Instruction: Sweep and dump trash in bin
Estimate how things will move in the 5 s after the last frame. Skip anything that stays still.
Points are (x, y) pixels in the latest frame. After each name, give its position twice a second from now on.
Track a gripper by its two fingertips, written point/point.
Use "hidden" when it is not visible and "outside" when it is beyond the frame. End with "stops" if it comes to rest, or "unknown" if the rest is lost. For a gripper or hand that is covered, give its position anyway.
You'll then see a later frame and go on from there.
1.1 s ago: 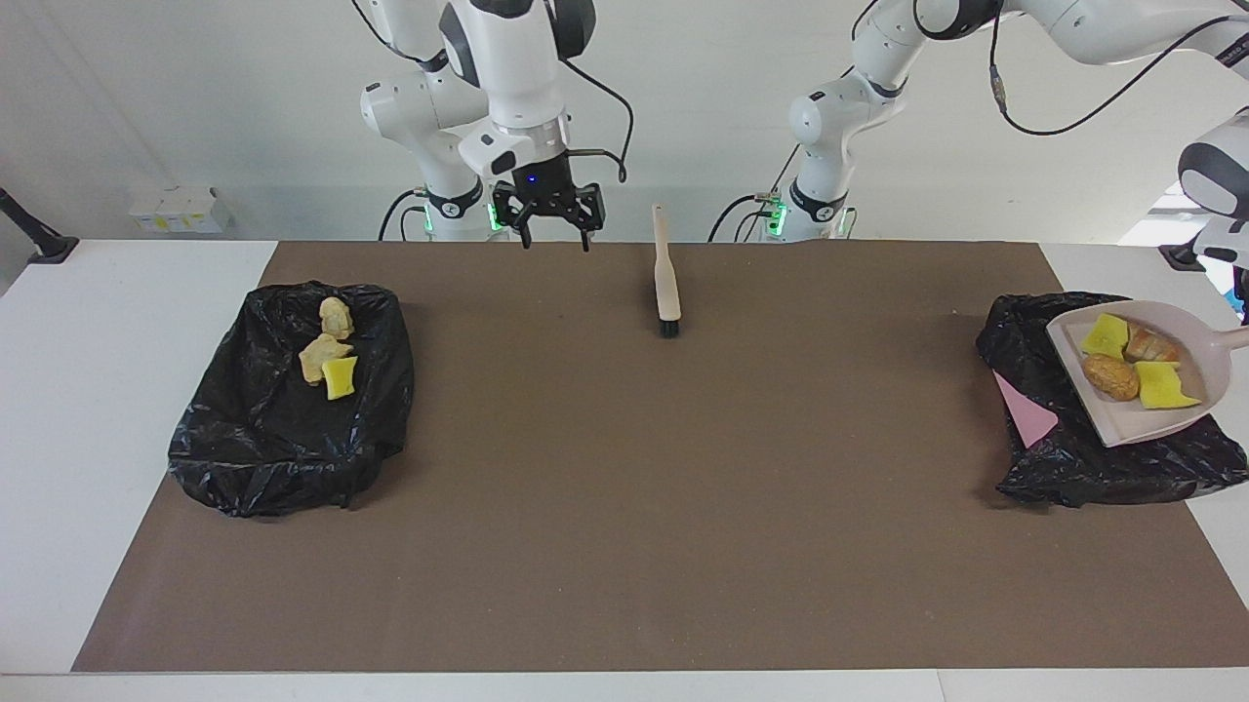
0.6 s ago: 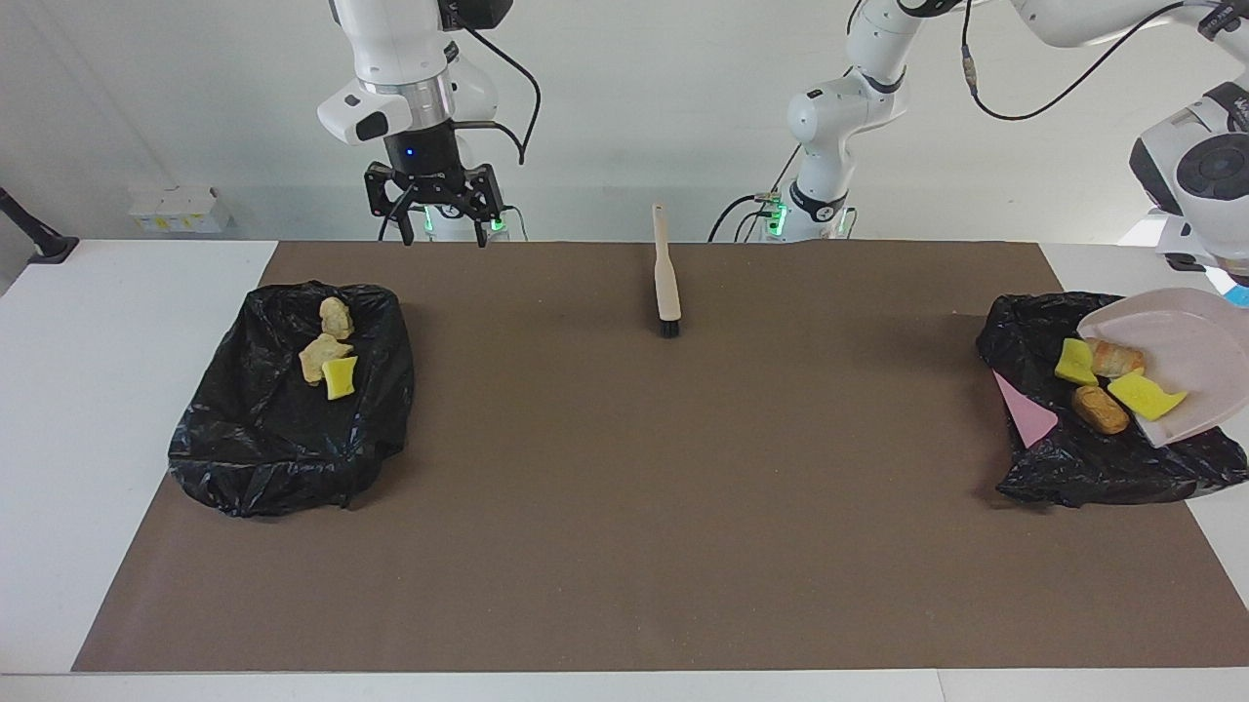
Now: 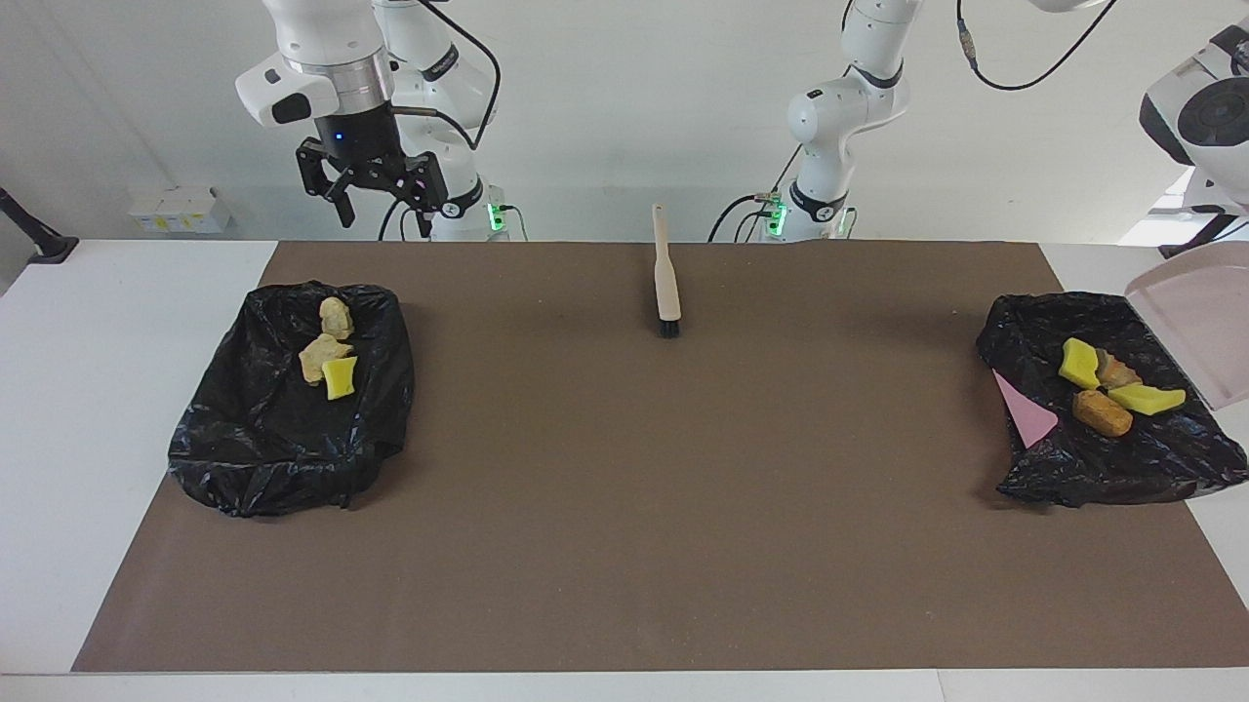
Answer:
pale pink dustpan: (1212, 322) (1176, 318) (1066, 343) (953, 371) (830, 378) (735, 401) (689, 437) (673, 452) stops
robot's left gripper: outside outside (1122, 259)/(1144, 269) (974, 286)/(995, 292) (825, 287)/(845, 291) (731, 320)/(750, 322) (676, 363)/(693, 365) (665, 382)/(691, 383) (712, 389)/(767, 387) (812, 403)/(868, 399) (903, 380)/(964, 381)
robot's right gripper: (351, 224)/(422, 233) (344, 230)/(415, 240) (337, 229)/(407, 240) (336, 229)/(407, 240) (296, 231)/(369, 237) (301, 230)/(374, 234) (312, 220)/(385, 224) stops

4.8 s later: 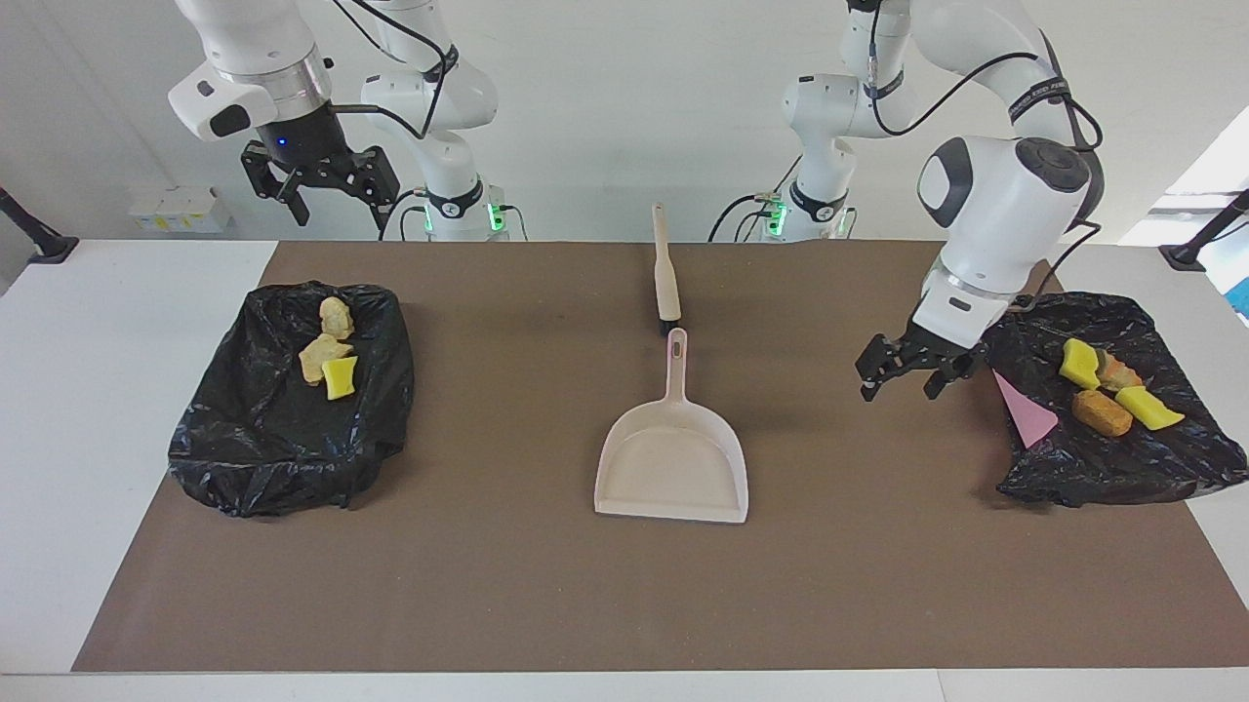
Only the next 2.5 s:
robot's left gripper: (870, 396)/(928, 394) (934, 349)/(997, 351) (938, 309)/(1002, 312) (945, 266)/(1012, 269) (951, 252)/(1019, 255) (952, 251)/(1021, 255)

